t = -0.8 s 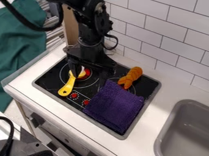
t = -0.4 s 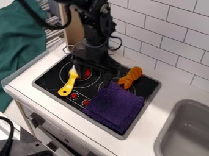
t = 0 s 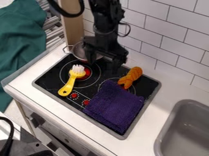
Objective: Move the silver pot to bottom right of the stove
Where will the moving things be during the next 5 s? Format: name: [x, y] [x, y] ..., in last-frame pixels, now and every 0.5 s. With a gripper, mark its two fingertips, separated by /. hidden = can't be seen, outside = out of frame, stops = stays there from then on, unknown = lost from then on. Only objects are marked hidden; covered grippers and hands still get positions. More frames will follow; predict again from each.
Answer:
silver pot: [88, 51] [88, 51] [88, 51] [88, 51] [88, 52] [84, 50] [85, 45] [85, 36] [71, 58] [72, 82] [92, 92]
black robot gripper: [91, 64]/[115, 73] [88, 60]/[109, 66] [88, 58]/[108, 64] [89, 56]/[108, 63] [89, 58]/[104, 64] [89, 57]/[99, 61] [94, 51]/[98, 54] [95, 41]/[99, 43] [84, 64]/[88, 66] [87, 92]/[92, 95] [106, 103]/[112, 107]

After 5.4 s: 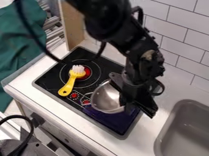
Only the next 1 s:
silver pot: [110, 97] [111, 104] [111, 105]
black robot gripper: [123, 109]/[129, 113] [124, 113]/[131, 118] [119, 107]/[133, 116]

